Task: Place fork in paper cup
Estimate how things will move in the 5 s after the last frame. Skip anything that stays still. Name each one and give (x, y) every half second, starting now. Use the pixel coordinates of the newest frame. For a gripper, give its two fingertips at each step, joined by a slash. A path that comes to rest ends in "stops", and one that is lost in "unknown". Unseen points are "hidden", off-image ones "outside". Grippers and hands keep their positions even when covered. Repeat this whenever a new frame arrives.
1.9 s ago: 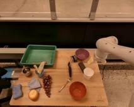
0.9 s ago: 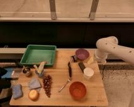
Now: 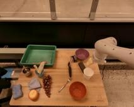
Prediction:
robot's right gripper: (88, 65)/(102, 63) (76, 67)/(89, 62) (71, 70)/(83, 63) (69, 72)/(81, 65) (66, 80)/(77, 73) (66, 80)/(76, 73) (65, 80)/(75, 73) (65, 81)/(75, 74) (65, 82)/(75, 75) (65, 83)/(75, 76) (67, 82)/(72, 78)

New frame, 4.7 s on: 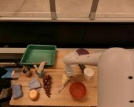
metal fork: (65, 85) (64, 85) (64, 86) (64, 85) (69, 80) (71, 74) (74, 66) (79, 61) (87, 61) (95, 62) (99, 63)
robot's right gripper: (65, 83)/(74, 77) (68, 81)/(72, 79) (69, 80)/(69, 80) (69, 79)/(70, 79) (72, 72)/(73, 72) (74, 66)/(75, 65) (76, 60)/(76, 60) (83, 53)/(84, 53) (96, 48)/(97, 48) (107, 52)/(108, 52) (104, 56)/(105, 56)

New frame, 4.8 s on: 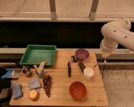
metal fork: (100, 62) (97, 64) (93, 66) (89, 67) (89, 69) (88, 70) (87, 71) (85, 72) (85, 73) stops
white paper cup: (89, 73) (89, 73) (89, 73) (89, 73) (88, 73) (87, 73) (86, 73) (83, 74) (83, 74) stops
robot's right gripper: (106, 55)/(107, 55) (102, 58)/(104, 58) (98, 60)/(99, 60) (94, 62)/(95, 61) (93, 64)/(94, 63) (93, 65)/(94, 65) (91, 66)/(92, 65) (90, 67)/(91, 67) (88, 68)/(91, 68) (84, 69)/(94, 67) (84, 69)/(94, 67)

